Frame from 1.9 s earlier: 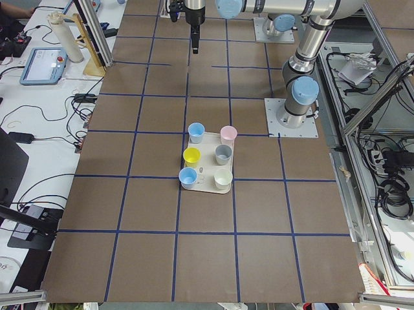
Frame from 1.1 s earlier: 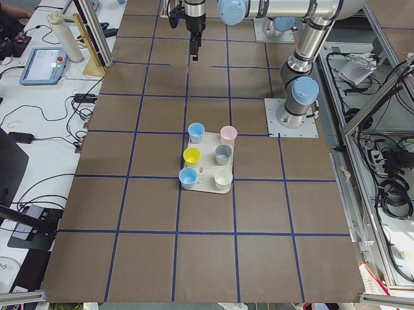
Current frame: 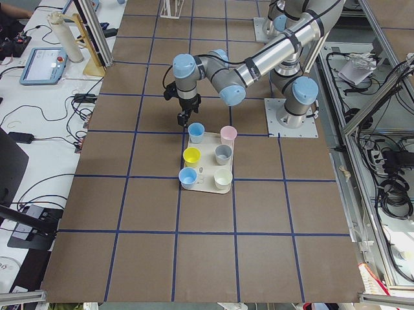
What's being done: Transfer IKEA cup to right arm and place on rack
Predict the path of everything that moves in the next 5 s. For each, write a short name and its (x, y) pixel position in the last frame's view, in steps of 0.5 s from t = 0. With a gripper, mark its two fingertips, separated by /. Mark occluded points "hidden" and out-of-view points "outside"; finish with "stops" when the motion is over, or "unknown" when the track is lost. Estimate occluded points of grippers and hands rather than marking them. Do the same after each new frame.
light blue cup: (197, 132) (197, 132) (197, 133) (197, 133) (197, 132) (196, 122) hidden hidden hidden hidden hidden
robot's left gripper: (186, 128)/(196, 114) (185, 137)/(195, 124) (183, 141)/(193, 128) (186, 142)/(194, 132) (193, 140)/(194, 138) (192, 128)/(192, 127) (195, 78)/(195, 78) (198, 30)/(198, 29) (206, 5)/(206, 4) outside outside

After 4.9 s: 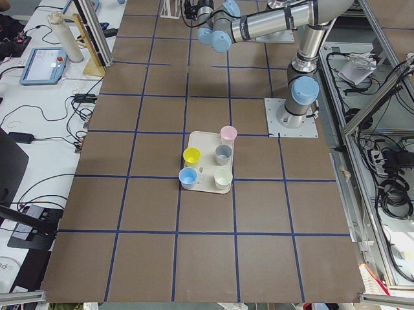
robot's left gripper: outside outside outside outside outside outside outside outside (199, 6)/outside (200, 31)/(197, 12) (200, 52)/(199, 33)

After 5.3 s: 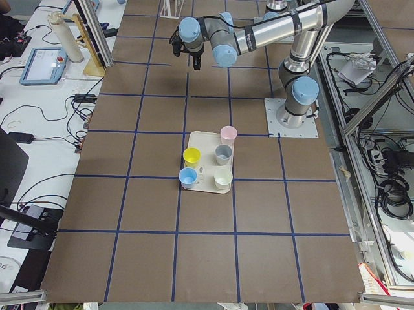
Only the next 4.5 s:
robot's left gripper: (199, 66)/(199, 48) (192, 65)/(195, 51) (193, 51)/(196, 39) stops

